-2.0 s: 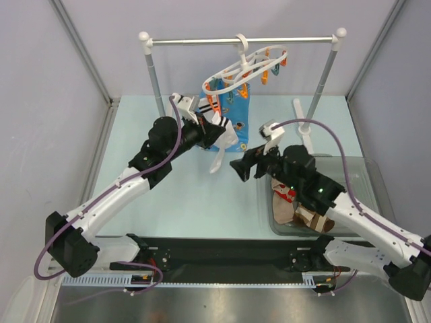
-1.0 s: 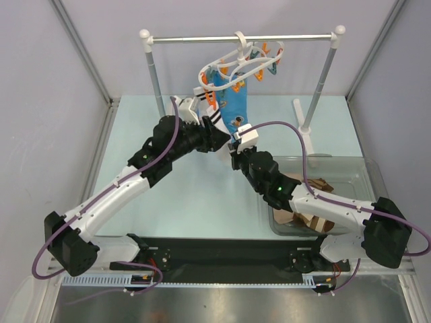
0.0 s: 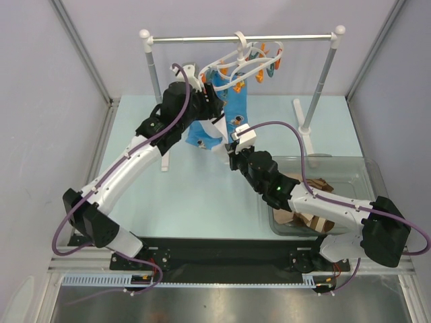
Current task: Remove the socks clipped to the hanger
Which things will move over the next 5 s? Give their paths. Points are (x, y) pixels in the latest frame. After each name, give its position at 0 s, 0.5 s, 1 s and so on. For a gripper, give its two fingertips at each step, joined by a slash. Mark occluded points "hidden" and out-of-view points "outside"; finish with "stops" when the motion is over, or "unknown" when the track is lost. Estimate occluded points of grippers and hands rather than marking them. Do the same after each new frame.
white sock with black stripes: (221, 134) (220, 131) (220, 131) (220, 133) (227, 159) (304, 154) (301, 179) (298, 198) stops
white sock with black stripes: (207, 114) (207, 114) (206, 113) (206, 113) (205, 112) (205, 112) (206, 111) (207, 110) (213, 107) stops
blue patterned cloth: (221, 116) (221, 116) (221, 116) (221, 116) (221, 116) (221, 116) (221, 115) (223, 115) (229, 115) stops
robot's left gripper: (205, 103)/(221, 102) (205, 101)/(219, 100) (207, 98)/(220, 98) (210, 97)/(221, 97) (216, 95)/(216, 95) (219, 95)/(219, 95) (211, 102)/(219, 102) (181, 112)/(194, 109) (184, 104)/(195, 105) (193, 104)/(204, 105) (169, 108)/(182, 105)
robot's right gripper: (227, 145)/(227, 145) (227, 144)/(227, 144) (227, 143)/(227, 143) (227, 143)/(227, 143) (231, 144)/(231, 144) (312, 152)/(312, 152) (310, 172)/(325, 180) (265, 158)/(289, 161) (260, 157)/(283, 157) (256, 152)/(279, 150) (224, 151)/(238, 148)

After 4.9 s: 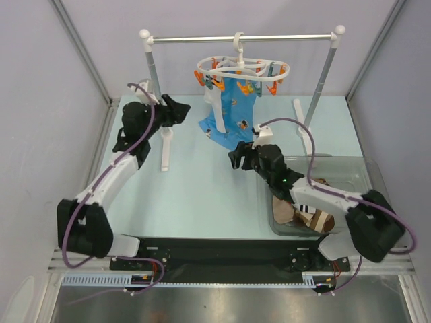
white sock with black stripes: (215, 106) (215, 106) (215, 106) (215, 106) (215, 106) (215, 105) (219, 112) (228, 125) (237, 138) (232, 148) (231, 149)
blue patterned cloth: (232, 115) (232, 115) (232, 115) (232, 115) (232, 115) (232, 115) (229, 118) (223, 123) (217, 128) stops
robot's left gripper: (176, 108)/(189, 106) (167, 124)/(180, 122) (168, 132)/(180, 130) (160, 126)/(174, 125) (162, 129)/(177, 128) (165, 132)/(179, 132) (159, 132)/(174, 131) (166, 125)/(180, 126) (197, 117)/(209, 122) (211, 109)/(220, 115) (220, 107)/(224, 112)
robot's right gripper: (230, 153)/(245, 151) (209, 129)/(224, 126) (215, 118)/(215, 118) (211, 146)/(211, 146) (211, 137)/(225, 130) (213, 114)/(223, 110) (214, 136)/(214, 136) (231, 151)/(231, 151) (247, 158)/(247, 158) (233, 172)/(233, 172) (230, 172)/(230, 172)

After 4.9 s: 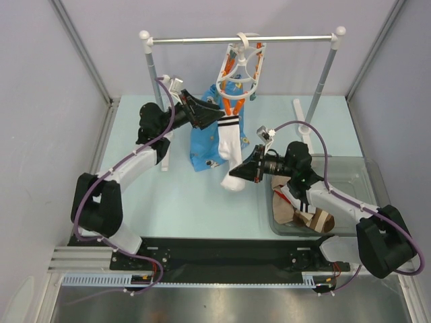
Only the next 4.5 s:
white sock with black stripes: (231, 149) (230, 149) (230, 149) (230, 149) (235, 163) (248, 176) (303, 173) (323, 180) (323, 186) (323, 192)
robot's left gripper: (219, 106)/(224, 112) (222, 102)/(225, 107) (225, 100)/(227, 105) (227, 98)/(229, 102) (229, 98)/(229, 98) (228, 98)/(229, 100) (206, 109)/(212, 108) (182, 137)/(194, 138) (174, 147)/(189, 157) (171, 160)/(183, 177)
robot's right gripper: (230, 171)/(230, 171) (229, 172)/(229, 172) (229, 173)/(229, 173) (229, 174)/(229, 174) (230, 175)/(230, 175) (239, 160)/(239, 160) (303, 146)/(303, 146) (320, 168)/(336, 182) (277, 153)/(299, 157) (277, 169)/(294, 165)

